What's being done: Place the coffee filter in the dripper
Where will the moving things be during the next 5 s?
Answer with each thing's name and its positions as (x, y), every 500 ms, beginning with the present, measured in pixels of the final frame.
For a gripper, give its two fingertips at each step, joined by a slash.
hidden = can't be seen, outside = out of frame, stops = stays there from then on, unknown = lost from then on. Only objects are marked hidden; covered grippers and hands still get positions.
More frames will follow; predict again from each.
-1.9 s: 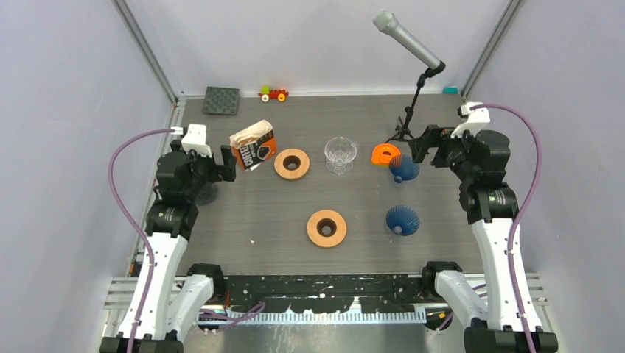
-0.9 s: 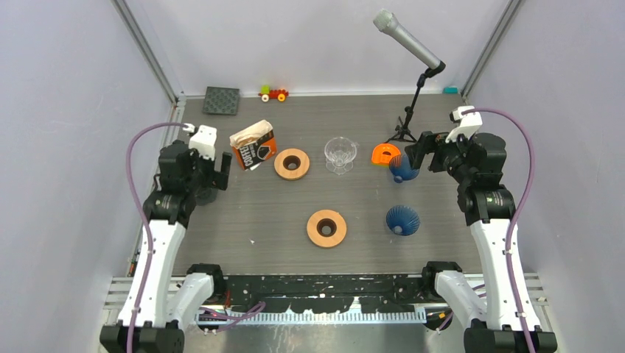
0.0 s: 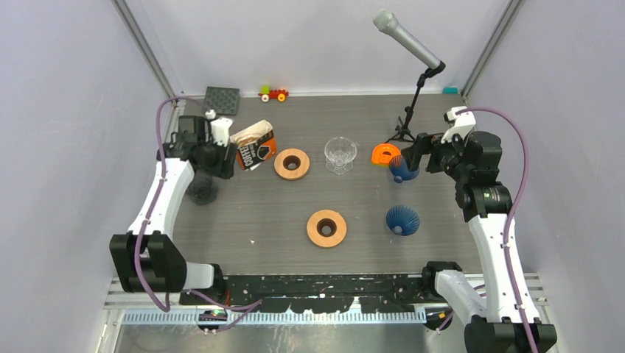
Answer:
clear glass server: (340, 155) (340, 155) (337, 160) (329, 171) (322, 183) (318, 191) (317, 193) (316, 192) (316, 192) (316, 192) hidden
robot's left gripper: (216, 168)/(234, 173) (291, 136)/(305, 141) (322, 145)/(335, 144) (329, 158)/(333, 158) (314, 176)/(316, 176) (309, 195)/(311, 195) (298, 184)/(311, 189) (249, 156)/(273, 162) (242, 162)/(267, 170) (242, 161)/(267, 170) (234, 151)/(261, 159)
robot's right gripper: (404, 150)/(432, 146) (403, 151)/(431, 147) (402, 154)/(429, 149) (402, 154)/(429, 149) (400, 156)/(427, 151) (398, 159)/(424, 153) (351, 201)/(364, 179) (333, 241)/(333, 217) (329, 251)/(326, 227) (329, 246)/(327, 234) (323, 226)/(322, 212)

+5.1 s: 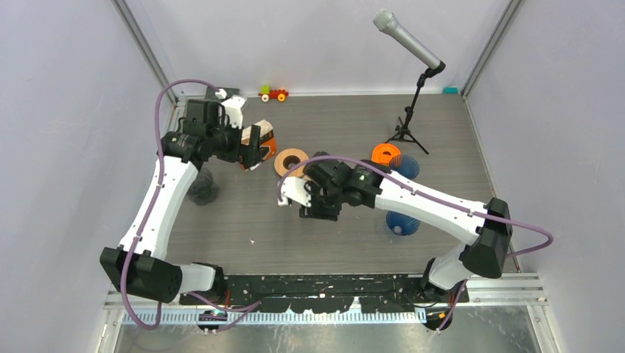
robot's left gripper: (233, 149)/(261, 157) (229, 146)/(258, 154) (226, 145)/(256, 152) (224, 143)/(254, 151) (224, 143)/(254, 151) (224, 143)/(254, 151) (224, 143)/(254, 151) (229, 140)/(258, 148) (240, 143)/(266, 151) (245, 143)/(271, 151) (251, 141)/(275, 147)
robot's right gripper: (320, 215)/(320, 200) (320, 196)/(321, 183) (316, 200)/(317, 188) (316, 201)/(317, 189) (315, 201)/(316, 189) (313, 203)/(315, 188) (315, 201)/(321, 179) (372, 174)/(389, 162) (420, 167)/(435, 168) (413, 167)/(422, 170) (413, 167)/(414, 168)

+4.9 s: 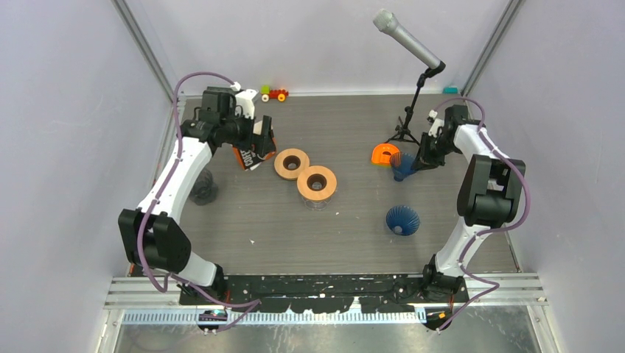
blue ribbed cone dripper: (403, 166) (396, 155) (357, 163) (318, 170) (317, 173) stops
robot's left gripper: (251, 140)/(275, 147) (258, 138)/(280, 144) (269, 136)/(289, 140) (268, 142)/(288, 145) (276, 149)/(294, 152) (296, 166)/(307, 168) (304, 172)/(309, 173) stops
robot's right gripper: (413, 168)/(415, 169) (406, 159)/(407, 159) (340, 152)/(341, 151) (327, 166)/(328, 165) (327, 167)/(328, 167) (326, 171)/(327, 171) stops

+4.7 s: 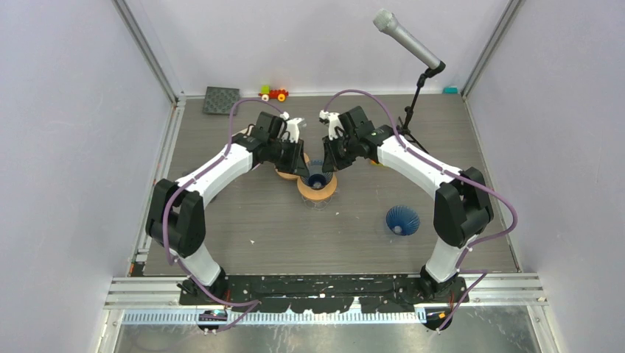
robot's left gripper: (307, 175)/(309, 175) (306, 173)/(313, 175) (283, 150)/(298, 152) (245, 128)/(258, 130) (243, 132)/(253, 136) (241, 137)/(252, 141) (244, 143)/(250, 145) (246, 136)/(247, 137) (245, 132)/(245, 133) (243, 131)/(245, 131) (240, 132)/(245, 134)
robot's right gripper: (324, 171)/(325, 171) (323, 175)/(329, 172) (328, 158)/(336, 154) (338, 158)/(344, 153) (340, 163)/(345, 158) (342, 164)/(347, 159) stops

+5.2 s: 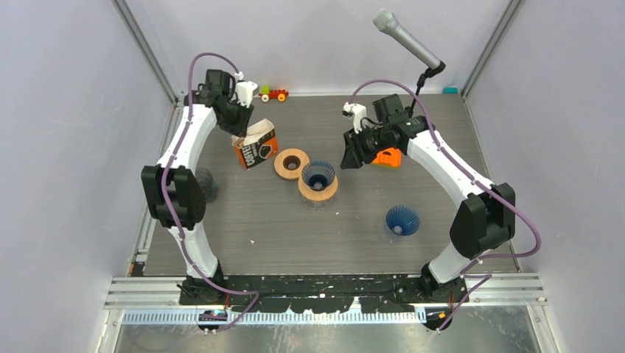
robot's left gripper: (240, 132)/(245, 135) (242, 134)/(248, 137) (246, 134)/(250, 137) (248, 135)/(250, 136) (248, 135)/(250, 136) (248, 134)/(249, 134) (246, 127)/(246, 128) (245, 127)/(247, 128) (244, 127)/(248, 129) (248, 132)/(255, 135) (252, 131)/(256, 132)

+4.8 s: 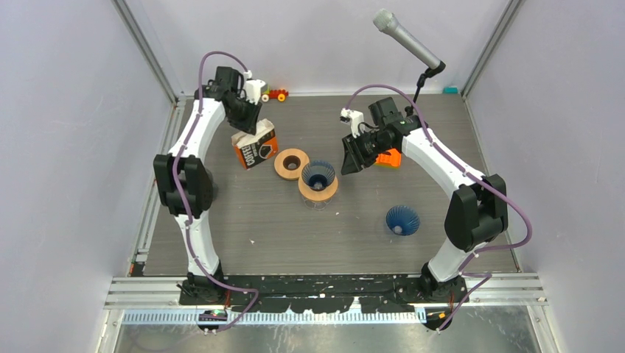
white paper coffee filter: (253, 136) (254, 131) (250, 117) (289, 136) (316, 158) (322, 158) (323, 158) (323, 160) stops
robot's left gripper: (251, 131)/(256, 133) (254, 127)/(255, 127) (246, 107)/(247, 108) (278, 124)/(279, 125) (310, 149)/(310, 149) (312, 150)/(315, 158) (315, 158)/(315, 159) (314, 164)/(314, 165) stops
robot's right gripper: (343, 173)/(348, 169) (343, 173)/(348, 169) (341, 163)/(348, 158) (329, 153)/(336, 140) (329, 164)/(333, 153) (327, 159)/(327, 159) (329, 157)/(329, 156) (351, 149)/(354, 142) (345, 143)/(348, 139) (340, 146)/(343, 141) (339, 151)/(341, 146)

